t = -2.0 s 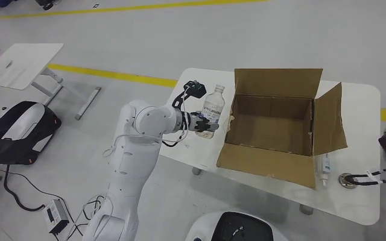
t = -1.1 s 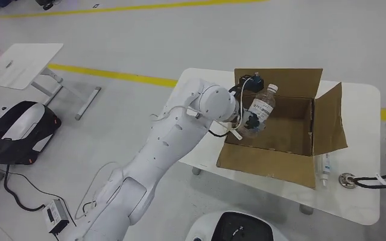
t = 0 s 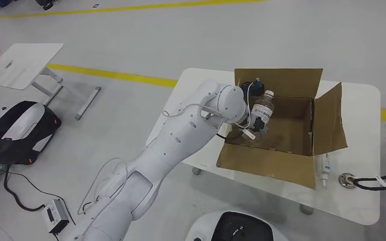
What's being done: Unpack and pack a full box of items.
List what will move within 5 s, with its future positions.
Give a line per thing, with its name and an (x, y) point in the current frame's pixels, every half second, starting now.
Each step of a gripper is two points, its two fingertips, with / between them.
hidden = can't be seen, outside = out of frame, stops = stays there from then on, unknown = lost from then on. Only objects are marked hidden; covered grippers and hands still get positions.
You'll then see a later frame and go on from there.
clear plastic bottle with blue and white label: (261, 117) (254, 122) (252, 131) stops
robot's left gripper: (248, 125)/(267, 131) (244, 128)/(264, 131) (235, 124)/(272, 129) (232, 107)/(269, 119) (212, 103)/(248, 115) (211, 105)/(246, 118) stops
robot's right gripper: outside outside outside (376, 146)/(376, 146) (350, 163)/(350, 163) (361, 173)/(362, 173) (354, 173)/(354, 173) (353, 174)/(354, 174) (345, 180)/(361, 173) (343, 183)/(358, 175) (341, 183)/(354, 176)

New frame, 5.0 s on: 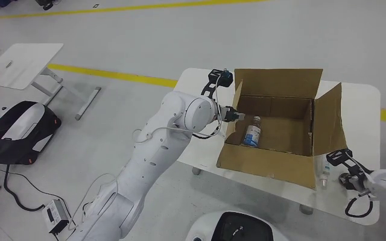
round metal flange: (347, 181) (350, 178) (354, 176) (345, 174) (327, 163) (315, 138) (294, 132) (285, 137) (284, 141) stops
robot's right gripper: (341, 183)/(354, 176) (343, 180)/(351, 176) (355, 172)/(364, 168) (336, 181)/(344, 174) (318, 165)/(324, 157) (309, 136)/(316, 128) (285, 125)/(291, 119) (274, 135)/(281, 127) (269, 127)/(287, 109) (330, 96)/(331, 96) outside

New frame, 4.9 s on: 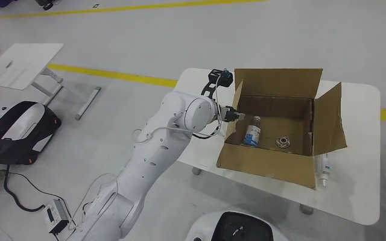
small white spray bottle: (324, 170) (324, 170) (324, 170) (324, 170) (324, 171) (324, 172) (328, 167) (350, 142) (367, 113) (325, 101) (298, 115)
robot's right gripper: outside (374, 164)/(375, 164) (359, 160)/(359, 160) (336, 158)/(346, 160) (320, 160)/(341, 165) (314, 163)/(338, 167) (316, 164)/(332, 166) (355, 138)/(366, 141) (377, 106)/outside (317, 91)/(326, 93) (285, 114)/(293, 116)

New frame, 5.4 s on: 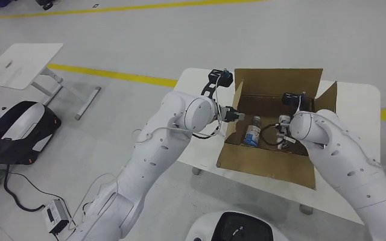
small white spray bottle: (283, 131) (262, 132) (271, 132) (266, 132) stops
robot's left gripper: (211, 105)/(246, 118) (211, 105)/(246, 118) (211, 105)/(246, 118) (211, 105)/(246, 118) (211, 105)/(246, 118) (211, 105)/(246, 118) (217, 101)/(239, 106) (228, 104)/(228, 104) (245, 115)/(245, 116) (246, 115)/(246, 115) (251, 125)/(251, 125)
robot's right gripper: (277, 127)/(285, 129) (266, 120)/(299, 127) (295, 82)/(318, 83) (343, 96)/(343, 96) (355, 87)/(356, 87) (358, 99)/(359, 99) (349, 101)/(349, 101) (321, 104)/(321, 104) (294, 112)/(294, 112) (296, 107)/(296, 107) (337, 93)/(337, 93)

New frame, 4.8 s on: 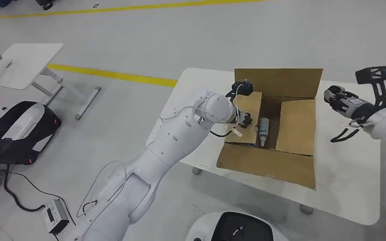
robot's left gripper: (250, 122)/(251, 122) (249, 126)/(249, 126) (247, 120)/(257, 124) (234, 94)/(263, 116) (234, 95)/(263, 116) (236, 96)/(253, 138) (233, 102)/(248, 144) (217, 111)/(225, 153) (213, 137)/(214, 174) (236, 142)/(236, 171) (239, 155)/(239, 156)
robot's right gripper: (323, 92)/(324, 92) (335, 98)/(336, 98) (331, 99)/(332, 99) (316, 101)/(316, 101) (310, 94)/(310, 94) (313, 96)/(313, 96) (309, 97)/(309, 97) (309, 101)/(309, 101) (308, 101)/(308, 101) (309, 102)/(309, 102) (319, 98)/(319, 97)

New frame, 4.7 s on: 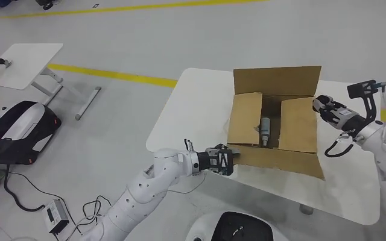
robot's left gripper: (240, 149)/(241, 162) (239, 148)/(239, 152) (233, 107)/(245, 143) (225, 99)/(242, 131) (225, 106)/(240, 138) (226, 101)/(241, 133) (226, 101)/(241, 133) (223, 101)/(239, 133) (219, 98)/(237, 129) (213, 99)/(233, 127) (210, 99)/(231, 127)
robot's right gripper: (312, 101)/(312, 101) (324, 95)/(324, 95) (337, 89)/(346, 89) (348, 66)/(348, 66) (321, 64)/(321, 64) (313, 73)/(313, 73) (334, 63)/(334, 63) (318, 72)/(318, 72) (301, 94)/(301, 94) (294, 107)/(294, 107) (313, 89)/(313, 89)

